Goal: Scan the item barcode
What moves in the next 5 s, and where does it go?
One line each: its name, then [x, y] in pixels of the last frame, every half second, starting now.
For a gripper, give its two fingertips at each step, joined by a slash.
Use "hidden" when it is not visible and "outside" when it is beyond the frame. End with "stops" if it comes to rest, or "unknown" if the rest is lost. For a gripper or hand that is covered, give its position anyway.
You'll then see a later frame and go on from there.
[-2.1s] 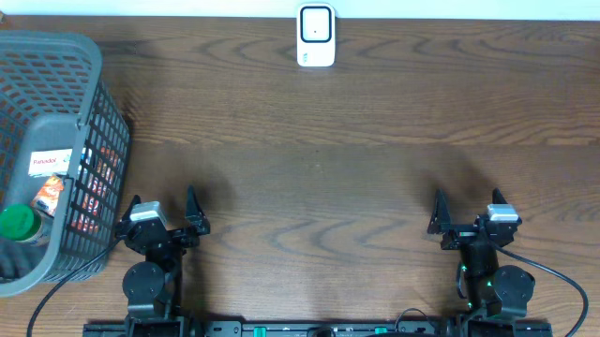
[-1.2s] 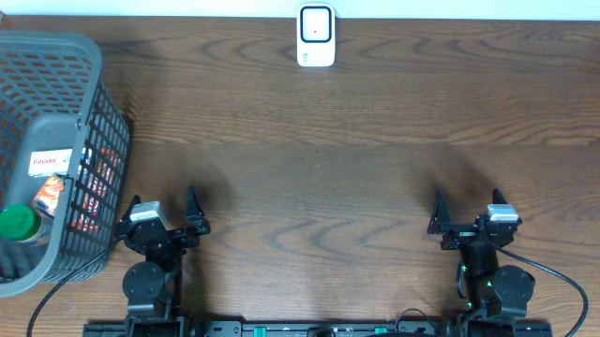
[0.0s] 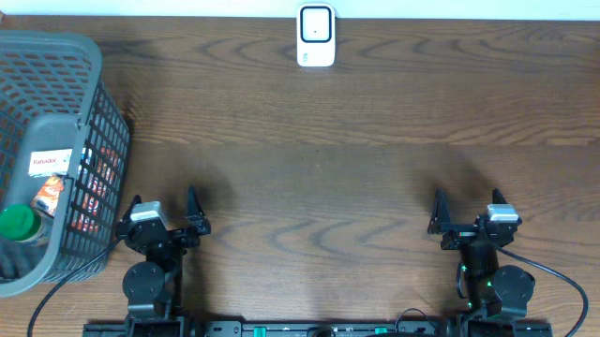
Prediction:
green-lidded jar: [25, 225] [25, 225] [25, 225] [25, 225] [25, 225] [25, 225] [25, 225] [25, 225] [25, 225] [23, 213] [66, 174]
robot's left gripper: [141, 195]/[190, 187] [171, 198]/[217, 200] [164, 152]/[217, 156] [70, 123]/[132, 105] outside/[4, 149] [10, 238]/[28, 189] [3, 245]/[21, 197] [10, 246]/[29, 202] [18, 243]/[33, 206] [24, 237]/[34, 207] outside

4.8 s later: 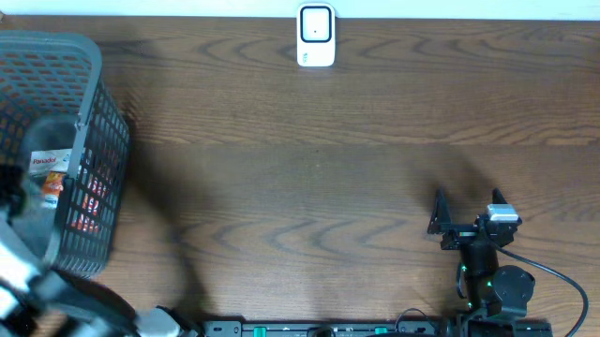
green-lidded jar: [20, 199] [120, 144] [226, 124] [292, 154] hidden hidden hidden [306, 140] stops
robot's left gripper: [3, 210]/[11, 177] [45, 122]/[54, 90] [205, 126]/[234, 107] [269, 155]/[295, 137] [273, 172]/[290, 146] [289, 166]/[320, 138] [311, 157]/[354, 148] [242, 111]/[296, 112] outside/[18, 105] [30, 207]/[51, 161] [46, 218]/[66, 177]

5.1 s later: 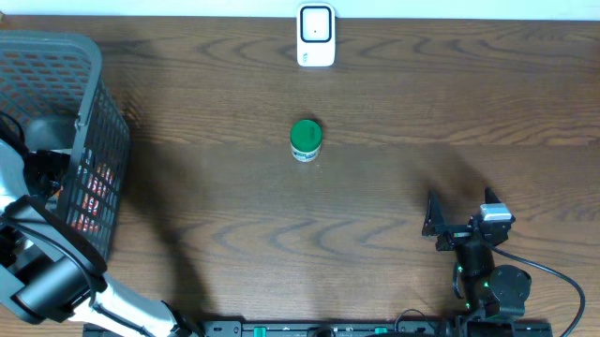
small orange pack: [52, 190] hidden hidden hidden hidden hidden hidden hidden [333, 210] [333, 216] [333, 220]
robot's left gripper: [46, 217]/[66, 176] [50, 213]/[68, 174] [57, 207]/[67, 185] [60, 197]/[62, 192] [39, 184]/[41, 180] [87, 130]/[90, 126] [186, 145]/[191, 143] [289, 209]/[294, 210] [333, 229]/[350, 237] [328, 218]/[357, 231] [265, 190]/[304, 206]

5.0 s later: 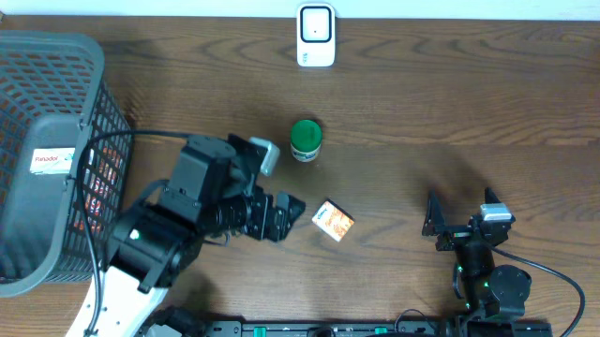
small orange pack: [333, 220] [333, 220] hidden hidden hidden [317, 207] hidden [322, 207] [315, 204] stops
robot's left gripper: [265, 190]/[304, 206] [343, 238]/[344, 239] [361, 254]/[362, 255] [341, 241]/[343, 242] [296, 233]/[297, 232] [312, 240]/[314, 240] [350, 229]/[353, 228] [340, 230]/[344, 230] [300, 216]/[303, 216] [253, 171]/[297, 170] outside/[27, 82]

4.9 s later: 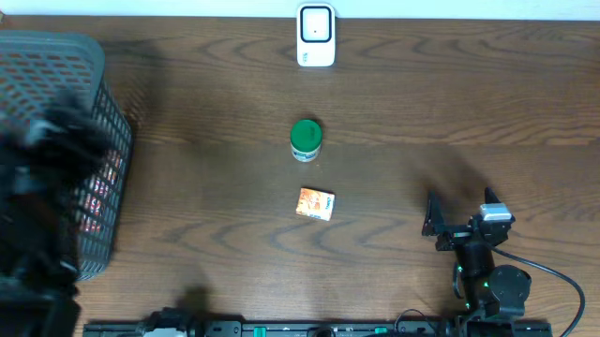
white Panadol box: hidden [60, 160] [60, 160] [60, 160] [60, 160] [60, 161] [59, 162] [53, 153] [31, 139] [109, 132] [209, 150]
robot's left gripper: [21, 126]/[72, 86] outside/[20, 85] [25, 150]/[41, 110] [49, 163]/[61, 126] [55, 163]/[65, 127] [54, 176]/[62, 141] [50, 174]/[54, 154] [50, 176]/[56, 156] outside [71, 138]/[84, 110] [194, 140]/[217, 124]

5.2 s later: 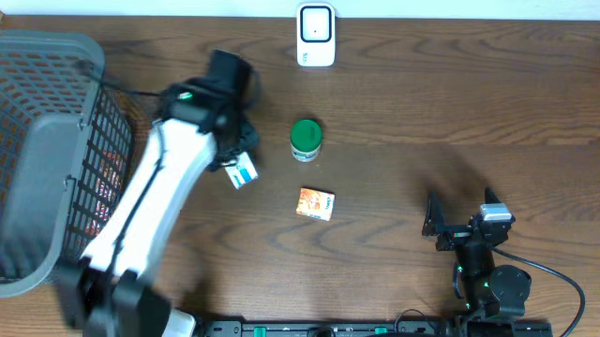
white Panadol box: [236, 163] [243, 150] stops
red snack packet: [105, 195] [105, 195] [105, 195] [105, 195] [105, 195] [105, 195] [106, 195] [101, 196] [93, 196] stops
robot's left gripper: [218, 153]/[241, 139] [250, 169]/[269, 158] [237, 154]/[258, 143] [99, 124]/[141, 88] outside/[2, 126] [26, 181]/[61, 149] [53, 181]/[98, 167] [72, 188]/[113, 177] [49, 204]/[88, 179] [42, 214]/[79, 185] [56, 199]/[91, 169]

